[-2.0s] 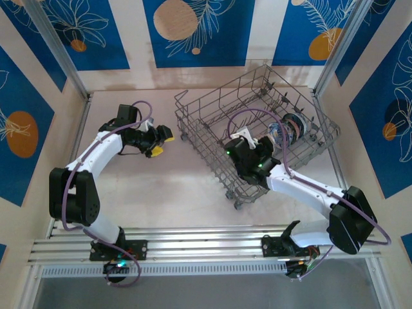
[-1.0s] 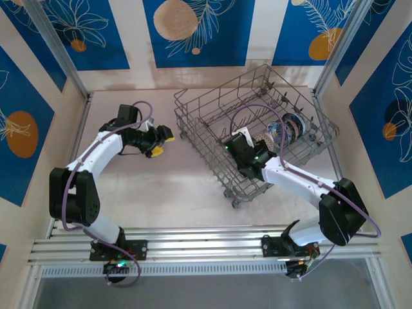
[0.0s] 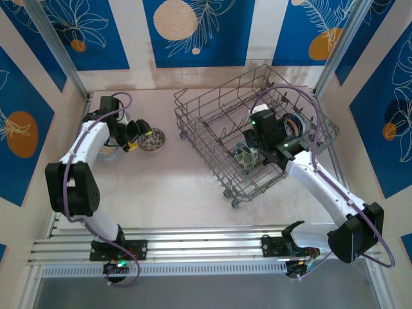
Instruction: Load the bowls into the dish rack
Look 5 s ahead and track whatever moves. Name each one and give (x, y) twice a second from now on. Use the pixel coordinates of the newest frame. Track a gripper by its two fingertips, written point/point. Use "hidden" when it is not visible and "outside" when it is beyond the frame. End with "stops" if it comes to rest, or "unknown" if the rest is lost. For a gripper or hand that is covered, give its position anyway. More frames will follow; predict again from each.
pink bowl with black-and-white floral interior: (152, 140) (152, 140) (156, 141) (156, 132) (164, 111) (180, 103) (188, 104) (190, 104) (193, 105) (196, 105) (209, 98)
robot's left gripper: (138, 145)/(151, 134) (140, 156)/(150, 148) (147, 151)/(148, 150) (147, 142)/(148, 142) (150, 121)/(151, 120) (169, 107)/(170, 107) (176, 109)/(177, 109) (177, 110)/(178, 110) (178, 111)/(180, 110) (176, 109)/(186, 107) (156, 100)/(173, 95)
robot's right gripper: (254, 132)/(275, 125) (255, 134)/(277, 127) (254, 134)/(275, 128) (248, 127)/(269, 122) (223, 106)/(240, 102) (201, 104)/(211, 101) (200, 102)/(208, 101) (204, 103)/(208, 102) (207, 103)/(208, 103) (211, 102)/(211, 102) (223, 98)/(224, 98)

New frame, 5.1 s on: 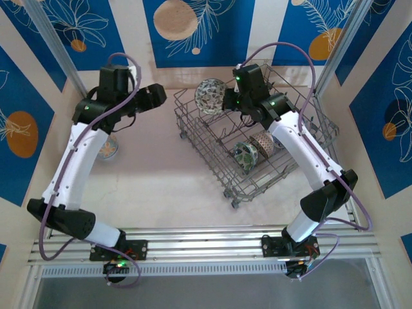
pink bowl with black-and-white floral interior: (212, 97) (231, 103) (236, 112) hidden hidden hidden hidden hidden hidden hidden hidden
robot's left gripper: (146, 100)/(163, 94) (138, 119)/(155, 112) (139, 124)/(155, 116) (139, 125)/(155, 117) (139, 125)/(155, 117) (139, 127)/(155, 119) stops
robot's right gripper: (229, 96)/(229, 96) (252, 100)/(252, 100) (248, 109)/(248, 109) (241, 109)/(241, 109) (241, 107)/(242, 107) (237, 106)/(237, 106) (234, 104)/(235, 104) (235, 106)/(235, 106) (234, 107)/(234, 107) (231, 110)/(233, 108) (226, 116)/(232, 112)

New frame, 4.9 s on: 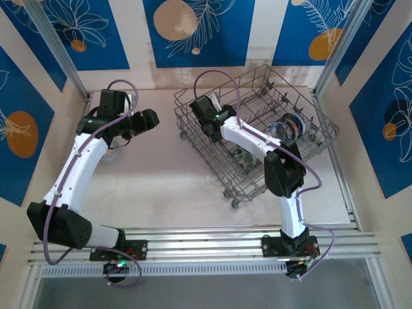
yellow and blue floral bowl: (106, 148) (106, 148) (106, 148) (106, 148) (106, 148) (106, 148) (105, 148) (103, 149) (100, 151) (105, 149) (118, 145)
robot's left gripper: (140, 128)/(155, 121) (140, 129)/(156, 121) (135, 129)/(150, 120) (115, 141)/(130, 129) (105, 154)/(120, 144) (102, 150)/(114, 146) (110, 150)/(121, 147) (113, 151)/(118, 150) (113, 149)/(115, 149) (117, 146)/(118, 146) (129, 144)/(130, 144)
robot's right gripper: (228, 113)/(232, 111) (224, 122)/(232, 116) (221, 125)/(234, 118) (218, 118)/(234, 111) (225, 109)/(243, 105) (232, 124)/(249, 122) stops

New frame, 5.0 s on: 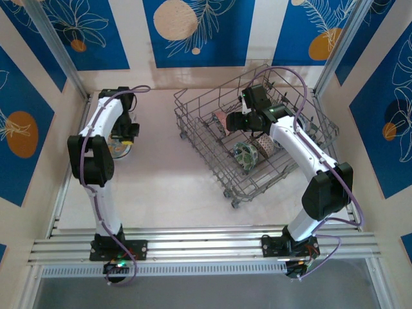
yellow and blue floral bowl: (118, 145) (116, 137) (120, 127) (132, 120) (145, 112) (149, 109) (150, 108) (152, 108) (157, 107) (160, 106) (175, 87)
robot's left gripper: (129, 144)/(130, 144) (127, 134)/(127, 134) (128, 122)/(129, 122) (136, 110)/(136, 110) (149, 103)/(149, 103) (149, 103)/(150, 102) (153, 101)/(153, 101) (153, 105)/(157, 100) (147, 102)/(159, 90) (141, 98)/(156, 84) (133, 93)/(150, 80)
robot's right gripper: (231, 124)/(248, 123) (230, 124)/(247, 123) (228, 120)/(244, 119) (193, 119)/(208, 114) (154, 133)/(167, 126) (152, 121)/(165, 117) (160, 112)/(161, 112) (165, 110)/(165, 110) (173, 111)/(173, 111) (177, 111)/(178, 111) (188, 92)/(188, 92)

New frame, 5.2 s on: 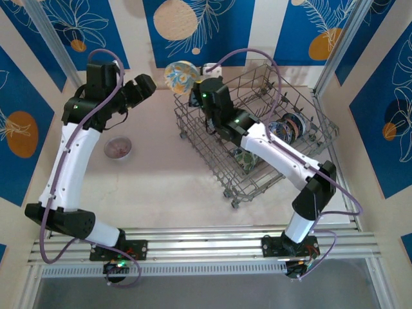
yellow and blue floral bowl: (182, 77) (238, 75) hidden hidden hidden hidden hidden hidden hidden hidden hidden
robot's left gripper: (134, 98)/(152, 85) (141, 119)/(158, 108) (143, 122)/(160, 112) (141, 127)/(158, 117) (141, 128)/(158, 118) (141, 128)/(158, 118) (141, 128)/(158, 118) (141, 129)/(158, 119) (141, 129)/(159, 119) (141, 129)/(158, 119) (121, 138)/(140, 126)
robot's right gripper: (199, 83)/(199, 83) (252, 82)/(252, 82) (258, 100)/(259, 100) (265, 103)/(265, 103) (265, 104)/(265, 104) (257, 107)/(257, 106) (261, 104)/(261, 104) (259, 104)/(259, 104) (255, 105)/(256, 105) (246, 109)/(252, 108) (242, 111)/(255, 107)

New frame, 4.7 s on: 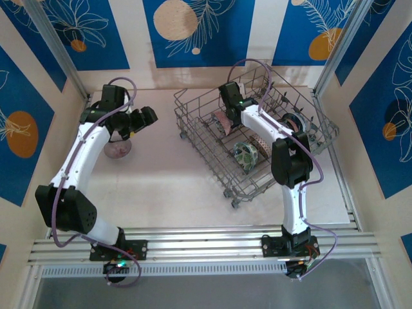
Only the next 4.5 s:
pale lavender bowl with pink interior: (118, 149) (118, 149) (118, 149) (118, 149) (119, 148) (122, 145) (136, 128) (150, 116) (154, 114) (156, 109)
robot's left gripper: (136, 131)/(154, 120) (115, 142)/(134, 132) (119, 140)/(135, 135) (124, 146)/(135, 142) (130, 147)/(132, 147) (132, 144)/(133, 144) (135, 110)/(135, 110) (157, 103)/(157, 103) (157, 100)/(157, 100) (158, 96)/(158, 96)
robot's right gripper: (242, 108)/(252, 106) (242, 107)/(257, 104) (242, 112)/(259, 109) (245, 116)/(263, 114) (243, 117)/(261, 116) (236, 115)/(253, 112) (196, 117)/(212, 112) (159, 119)/(175, 111) (161, 117)/(176, 111) (164, 112)/(172, 110)

